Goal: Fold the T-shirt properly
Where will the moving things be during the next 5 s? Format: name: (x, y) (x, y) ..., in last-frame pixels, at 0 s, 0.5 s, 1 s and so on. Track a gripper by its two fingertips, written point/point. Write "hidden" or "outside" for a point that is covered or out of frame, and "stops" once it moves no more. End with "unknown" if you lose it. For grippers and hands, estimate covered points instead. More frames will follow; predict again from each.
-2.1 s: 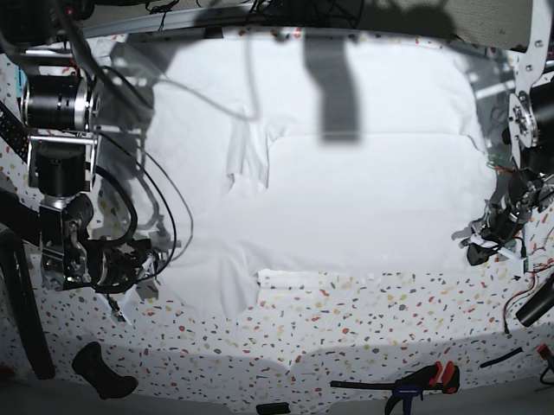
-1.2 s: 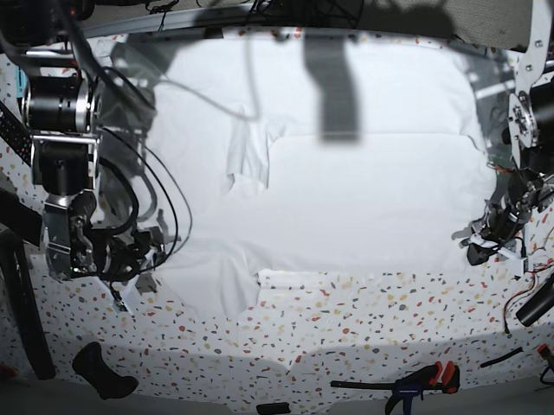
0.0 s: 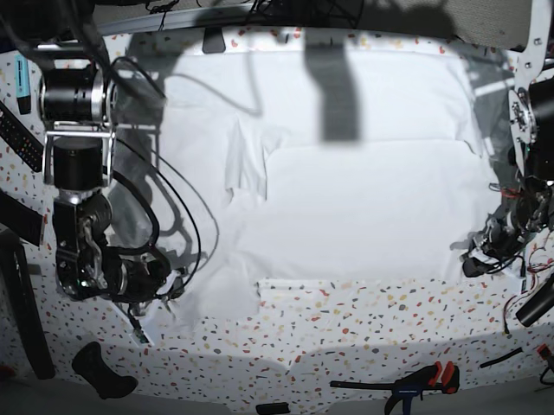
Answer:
white T-shirt: (317, 176) (312, 168) (305, 152) (301, 144) (297, 135) (294, 127) (293, 123) (293, 123) (292, 122) (290, 119) (288, 117)
robot's left gripper: (466, 274)/(465, 275) (462, 255)/(461, 255) (484, 243)/(483, 243) (488, 219)/(487, 219) (483, 217)/(482, 216) (482, 192)/(480, 192) (481, 190)/(480, 189) (480, 185)/(478, 184) (480, 186)/(478, 185) (480, 188)/(478, 188) (483, 185)/(481, 184)
robot's right gripper: (178, 300)/(176, 300) (173, 251)/(172, 252) (146, 230)/(145, 231) (141, 195)/(140, 195) (144, 174)/(142, 175) (143, 171)/(142, 172) (142, 160)/(141, 161) (142, 159)/(141, 160) (159, 169)/(158, 170) (156, 132)/(155, 133) (151, 126)/(150, 127)

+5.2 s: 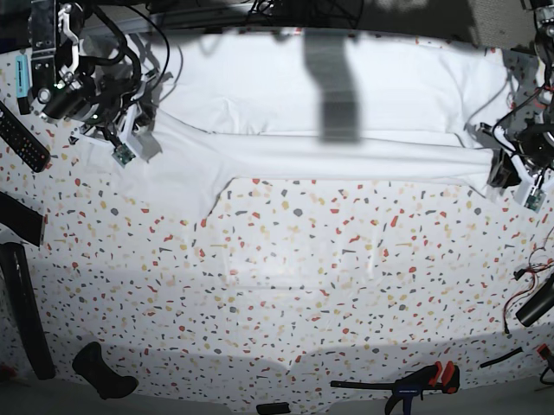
white T-shirt: (287, 116) (287, 116) (287, 116) (287, 116) (287, 116) (287, 116) (288, 115) (289, 110) (285, 100) (283, 94) (281, 93)
robot's left gripper: (491, 183)/(489, 183) (486, 162)/(484, 161) (490, 170)/(473, 161) (488, 176)/(471, 167) (485, 179)/(467, 170) (484, 179)/(467, 170) (484, 179)/(467, 170) (484, 179)/(467, 170) (484, 179)/(467, 170) (485, 177)/(468, 168) (456, 166)/(439, 157)
robot's right gripper: (143, 128)/(142, 129) (146, 128)/(144, 129) (181, 120)/(159, 139) (184, 180)/(160, 203) (136, 224)/(114, 229) (141, 212)/(139, 213) (153, 236)/(152, 237) (196, 86)/(195, 88) (134, 36)/(133, 38) (113, 40)/(112, 42) (112, 40)/(111, 42)

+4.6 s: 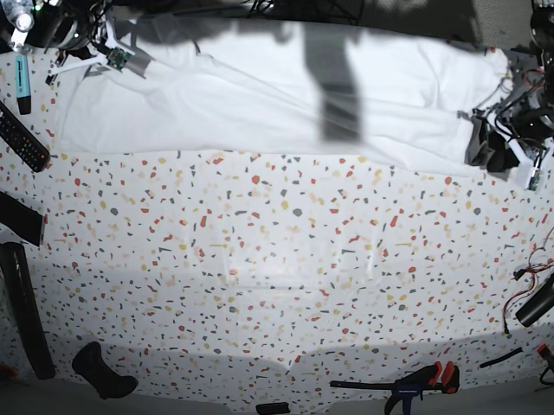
robot's left gripper: (481, 170)/(465, 162) (460, 178)/(444, 168) (467, 166)/(450, 157) (456, 154)/(450, 151) (452, 160)/(449, 158) (464, 157)/(446, 144) (453, 149)/(435, 137) (458, 165)/(439, 152) (458, 163)/(439, 149) (455, 151)/(437, 138) (448, 152)/(440, 146)

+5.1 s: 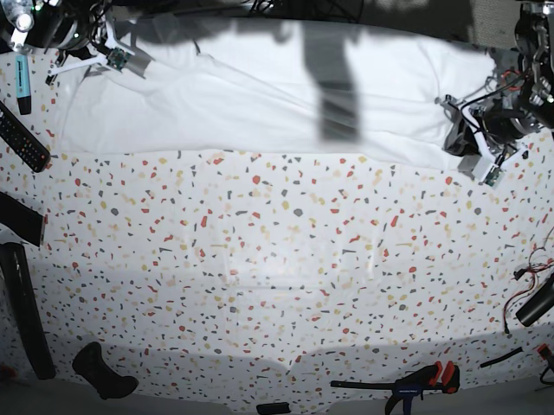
robot's left gripper: (445, 150)/(443, 148) (437, 151)/(435, 149) (458, 78)/(456, 76) (462, 66)/(461, 65) (474, 49)/(473, 47) (467, 61)/(466, 60) (464, 65)/(462, 64) (465, 62)/(464, 61) (468, 63)/(462, 57) stops
robot's right gripper: (112, 40)/(111, 42) (112, 40)/(111, 42) (112, 40)/(111, 41) (112, 40)/(111, 41) (105, 42)/(104, 44) (122, 75)/(121, 77) (138, 126)/(137, 128) (120, 91)/(99, 113) (75, 119)/(51, 139) (141, 117)/(114, 139) (125, 86)/(101, 101)

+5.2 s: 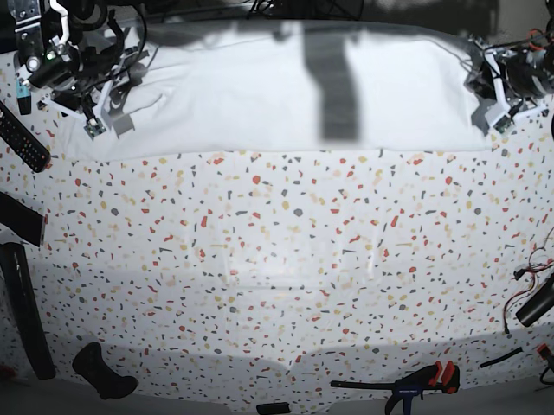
white T-shirt: (279, 89) (280, 90) (280, 92) (282, 105) (294, 150) (306, 192) (309, 196) stops
robot's left gripper: (472, 85)/(465, 78) (475, 137)/(467, 131) (439, 116)/(431, 111) (441, 122)/(434, 118) (453, 167)/(446, 165) (464, 208)/(457, 207) (481, 204)/(474, 203) (485, 219)/(478, 218) (517, 223)/(493, 217) (524, 196)/(504, 198) (498, 192)/(482, 198)
robot's right gripper: (123, 95)/(99, 110) (122, 96)/(99, 111) (123, 96)/(99, 110) (150, 115)/(125, 128) (157, 159)/(133, 167) (193, 200)/(170, 210) (169, 190)/(145, 201) (165, 184)/(142, 195) (165, 187)/(141, 198) stops

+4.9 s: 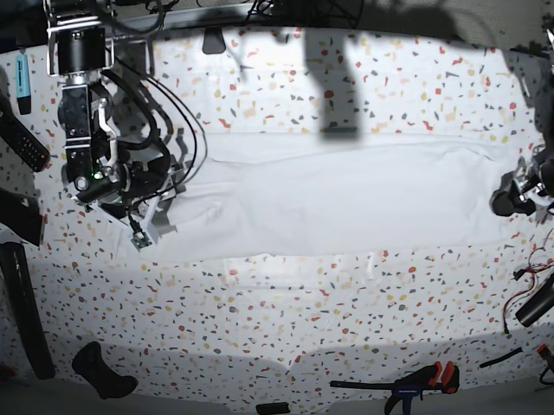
white T-shirt: (311, 196) (310, 196) (307, 196) (284, 199) (262, 199) (259, 198) stops
robot's left gripper: (507, 190)/(491, 196) (494, 189)/(479, 194) (491, 191)/(489, 191) (401, 218)/(399, 218) (358, 224)/(356, 224) (353, 222)/(349, 221) (324, 207)/(311, 202) (308, 204)/(296, 198) (356, 186)/(342, 176) (342, 146)/(323, 136) (347, 144)/(329, 135)
robot's right gripper: (162, 189)/(139, 201) (162, 190)/(139, 201) (162, 189)/(139, 201) (161, 189)/(138, 201) (161, 190)/(138, 201) (161, 190)/(138, 201) (163, 195)/(139, 206) (161, 202)/(137, 213) (159, 202)/(136, 213) (160, 202)/(137, 213) (150, 224)/(126, 237)

